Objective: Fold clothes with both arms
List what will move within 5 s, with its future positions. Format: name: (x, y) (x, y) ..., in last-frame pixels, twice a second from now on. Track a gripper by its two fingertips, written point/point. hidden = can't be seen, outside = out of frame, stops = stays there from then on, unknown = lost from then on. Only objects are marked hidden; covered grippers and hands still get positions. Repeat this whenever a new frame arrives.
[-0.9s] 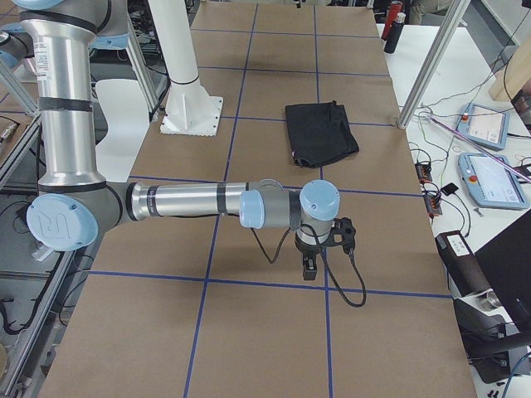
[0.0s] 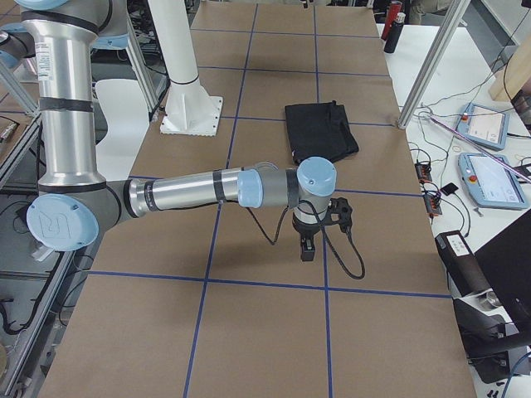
robot's left gripper: (310, 3)/(305, 9) (307, 1)/(301, 6) outside/(298, 4) outside outside stops

